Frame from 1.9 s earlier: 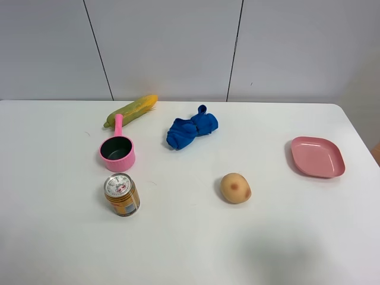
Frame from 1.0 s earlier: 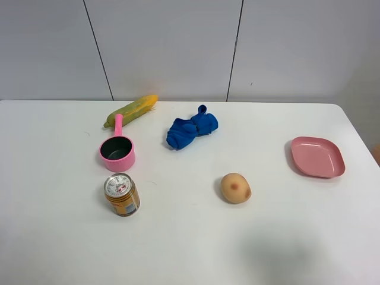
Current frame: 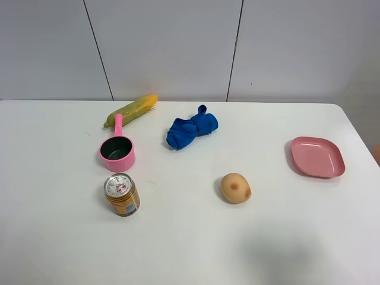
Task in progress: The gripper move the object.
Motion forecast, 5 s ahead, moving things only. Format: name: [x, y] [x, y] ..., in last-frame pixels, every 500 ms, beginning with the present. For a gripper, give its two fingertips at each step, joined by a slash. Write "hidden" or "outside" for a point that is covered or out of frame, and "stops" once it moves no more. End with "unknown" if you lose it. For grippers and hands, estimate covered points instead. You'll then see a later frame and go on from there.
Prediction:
blue rolled cloth: [192, 129] [192, 129] [192, 129] [192, 129] [192, 129] [192, 129] [192, 129] [192, 129] [192, 129] [192, 129] [201, 113]
black gripper: outside outside outside [90, 98]/[63, 96] [127, 108]/[102, 101] [163, 118]/[142, 106] [187, 129]/[166, 114] [197, 142]/[175, 126] [197, 142]/[177, 127] [199, 140]/[187, 131] [208, 120]/[196, 113]

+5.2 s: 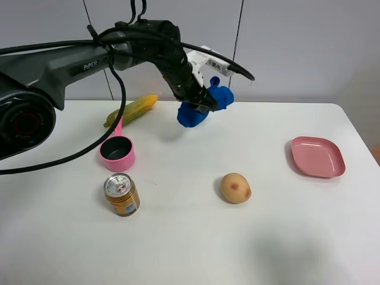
blue rolled cloth: [205, 105] [238, 99] [250, 125] [256, 148] [259, 152] stops
black gripper: [213, 110]/[201, 103] [246, 109]/[233, 101] [259, 137]/[246, 128] [264, 158]/[251, 150] [267, 164]/[253, 154] [264, 163]/[243, 151] [259, 152]/[233, 138] [252, 136]/[225, 123] [202, 111]/[173, 99] [154, 101]/[125, 92] [113, 102]/[80, 97]

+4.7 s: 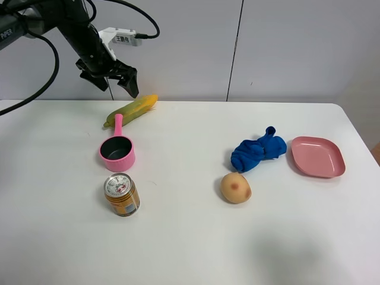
black gripper: [135, 98]/[104, 91] [95, 106]/[60, 101] [46, 126]/[0, 123] [3, 164]/[0, 163] outside outside outside outside outside outside outside

